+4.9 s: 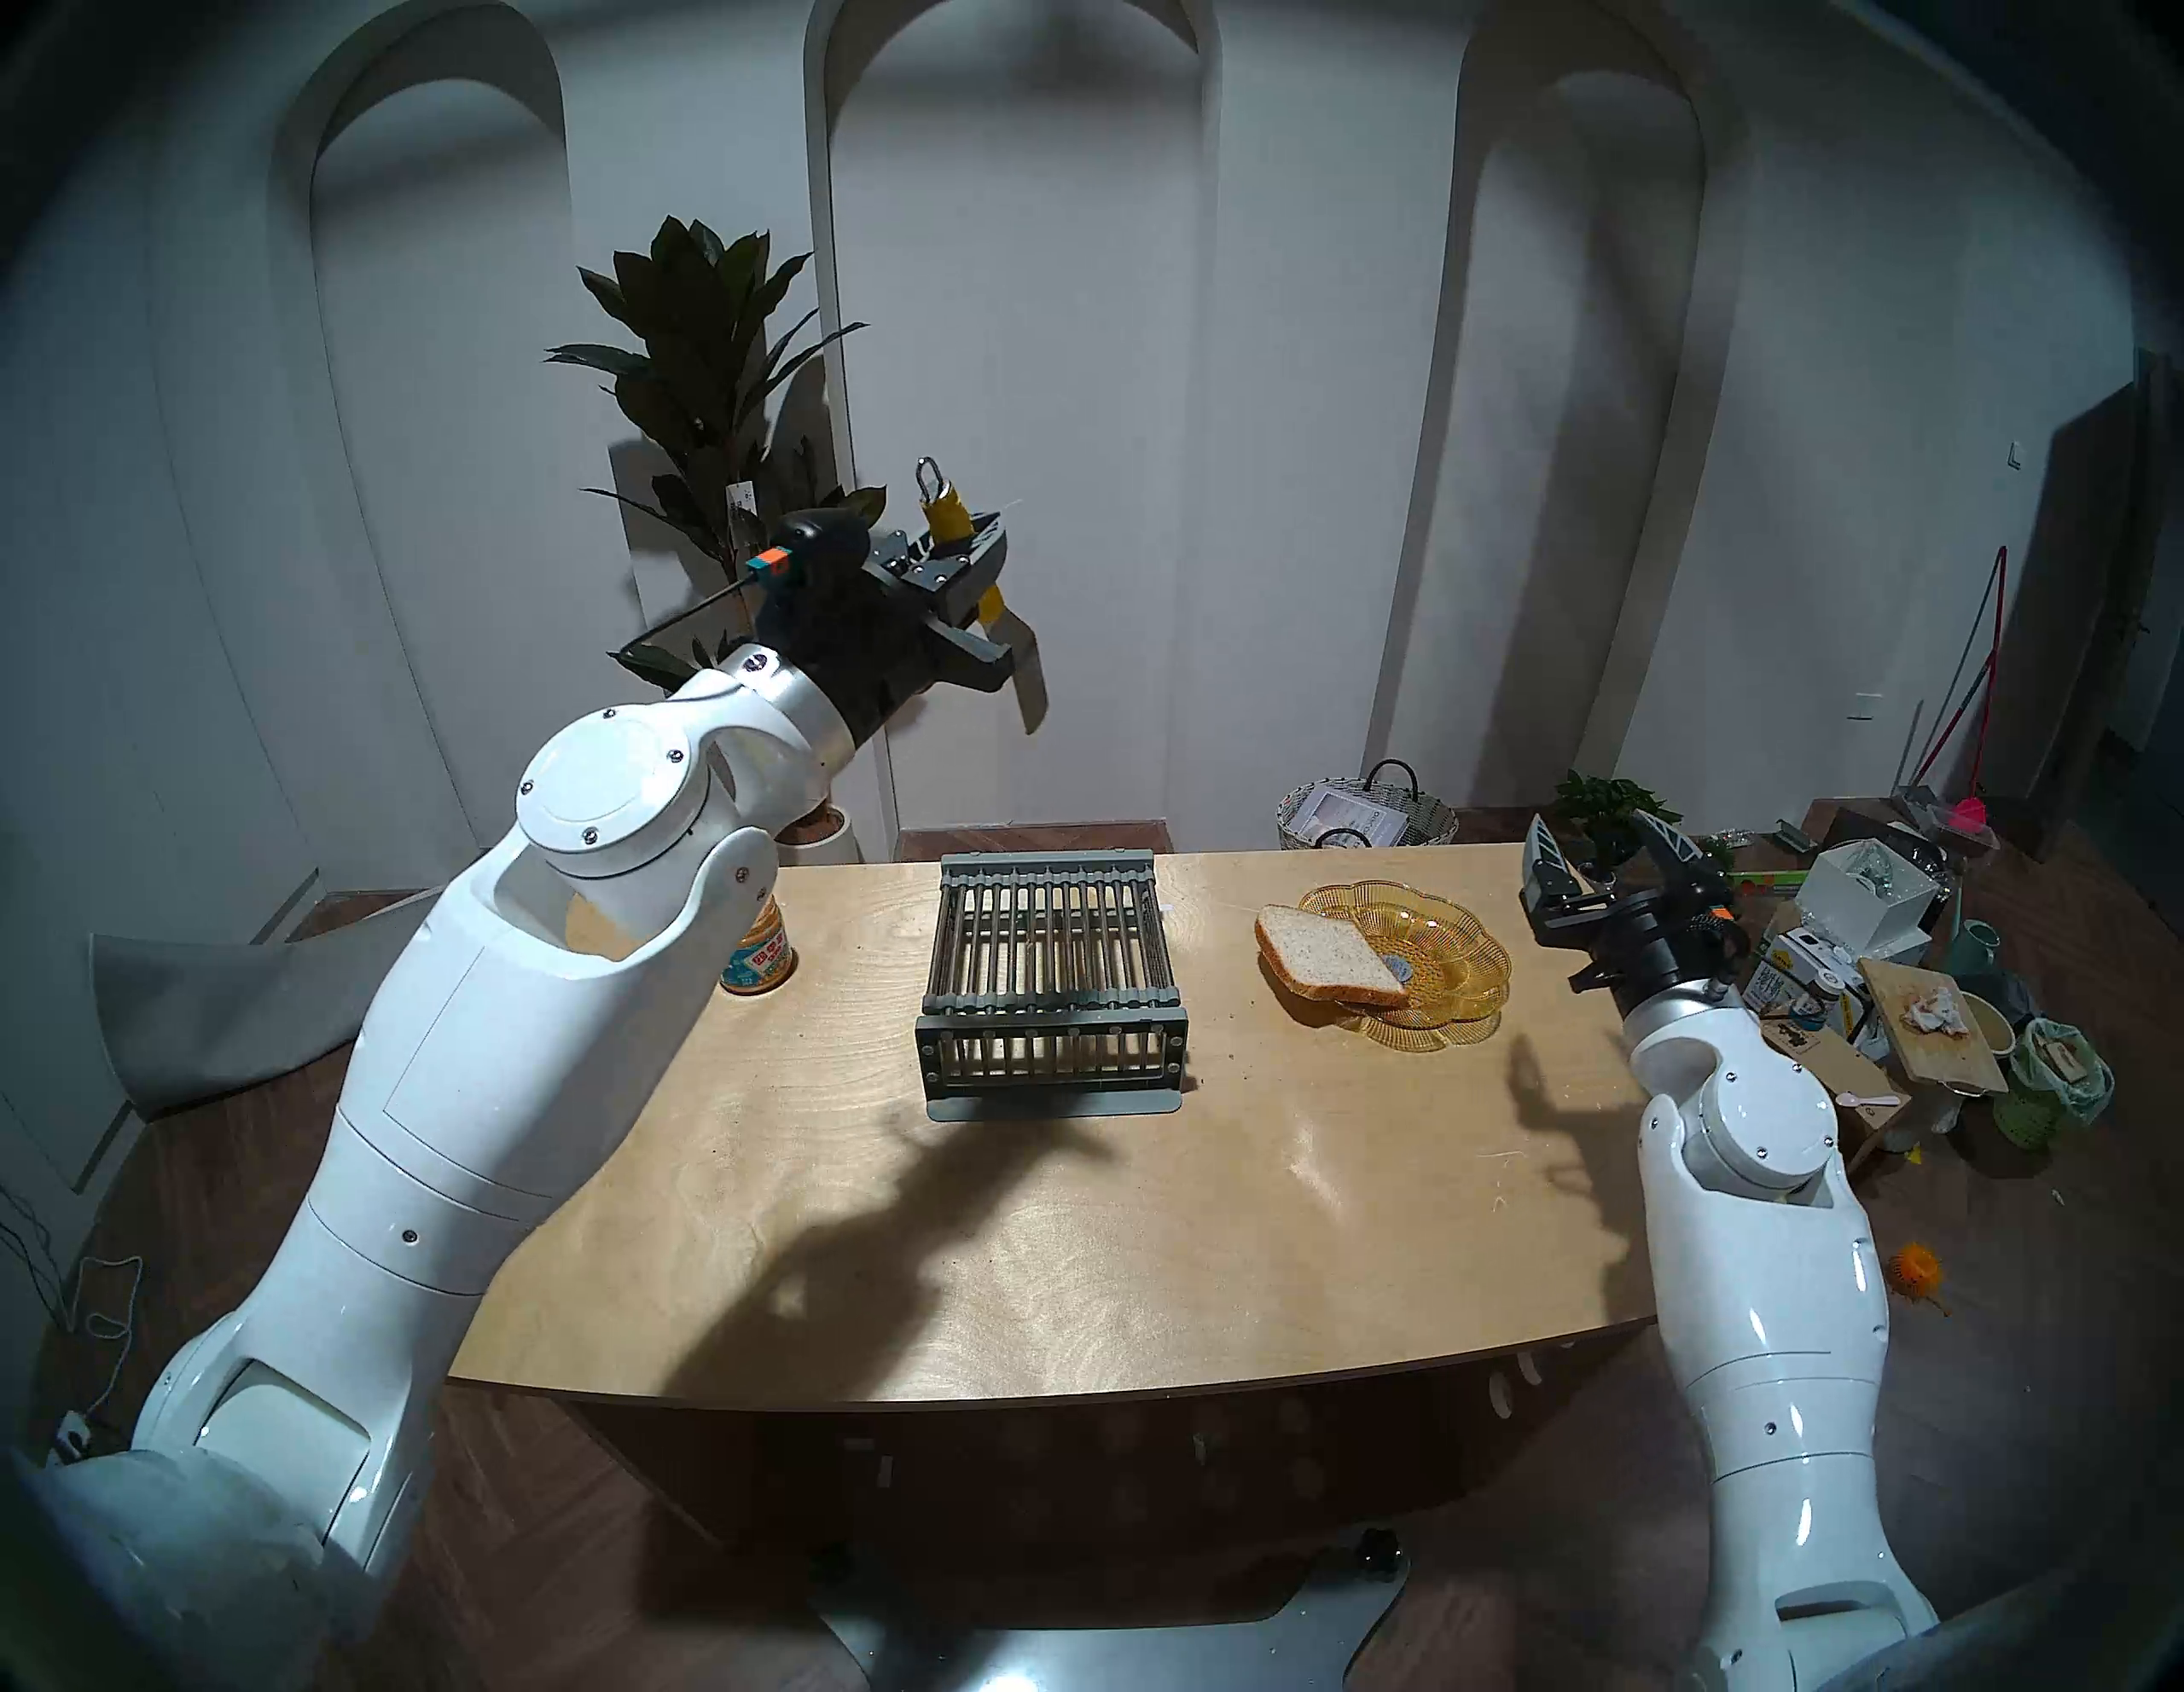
yellow-handled knife: (983, 604) (1083, 657) (1183, 711) (1283, 764) (1300, 767) (1307, 774) (1310, 785) (1300, 802) (1308, 823) (1314, 845) (1312, 862)
robot's left gripper: (987, 516)/(994, 519) (1105, 555)/(1113, 556) (1219, 635)/(1226, 635) (1272, 684)/(1279, 684) (1279, 686)/(1286, 685) (1275, 684)/(1281, 682) (1270, 690)/(1277, 687) (1258, 718)/(1264, 715) (1270, 740)/(1276, 737) (1272, 771)/(1277, 768) (1268, 799)/(1274, 796)
robot's right gripper: (1619, 807)/(1524, 813) (1683, 857)/(1597, 853) (1651, 900)/(1576, 887) (1592, 937)/(1529, 917) (1541, 966)/(1490, 942) (1530, 975)/(1489, 946) (1522, 984)/(1485, 952) (1504, 980)/(1466, 945) (1488, 972)/(1448, 935) (1477, 970)/(1439, 936) (1468, 967)/(1455, 955)

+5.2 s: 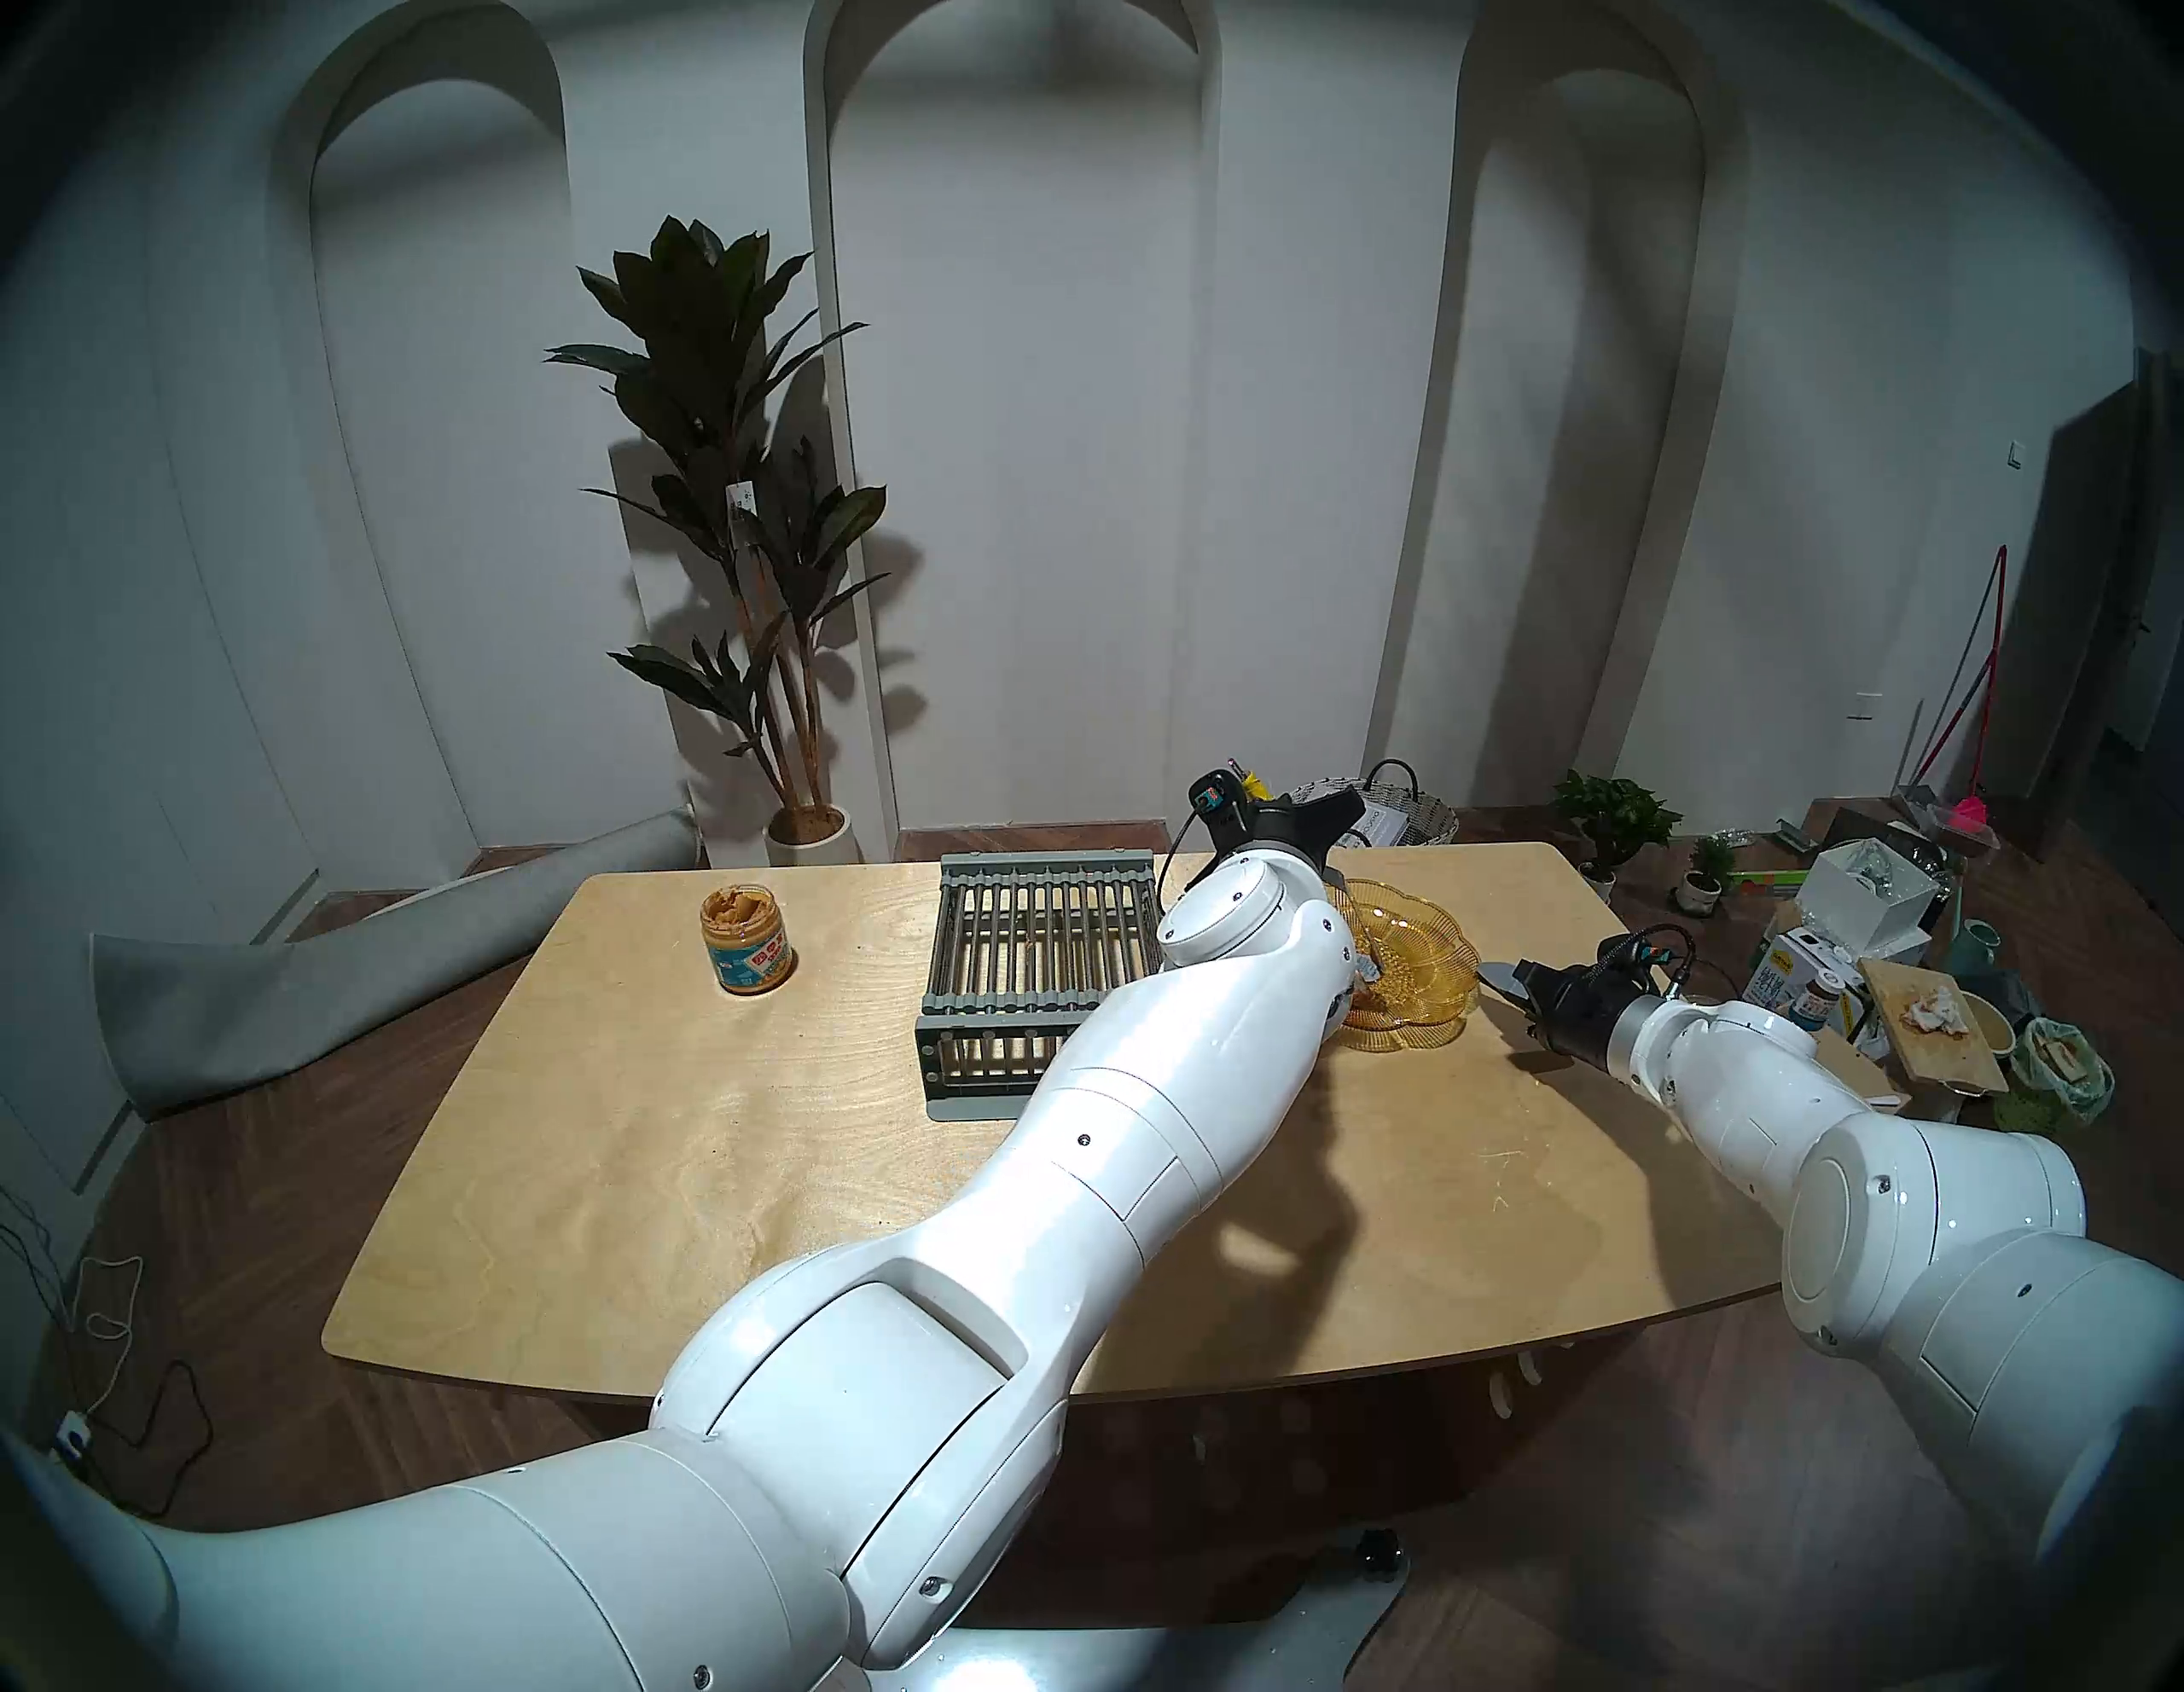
yellow-handled knife: (1310, 866) (1307, 856) (1300, 863) (1297, 860) (1273, 849) (1259, 849) (1246, 849) (1237, 851) (1245, 856) (1253, 862) (1259, 866)
robot's left gripper: (1268, 802)/(1274, 798) (1262, 785)/(1267, 782) (1245, 791)/(1250, 788) (1239, 785)/(1244, 781) (1211, 781)/(1216, 778) (1188, 780)/(1193, 777) (1183, 786)/(1187, 782) (1183, 788)/(1188, 785) (1179, 754)/(1184, 751) (1191, 815)/(1196, 812) (1200, 809)/(1204, 804)
robot's right gripper: (1470, 971)/(1461, 964) (1485, 983)/(1483, 983) (1500, 978)/(1498, 977) (1505, 979)/(1470, 949) (1458, 971)/(1421, 941) (1438, 981)/(1397, 948) (1420, 981)/(1405, 969) (1421, 979)/(1419, 978) (1435, 973)/(1433, 972) (1450, 973)/(1448, 971) (1458, 976)/(1457, 975)

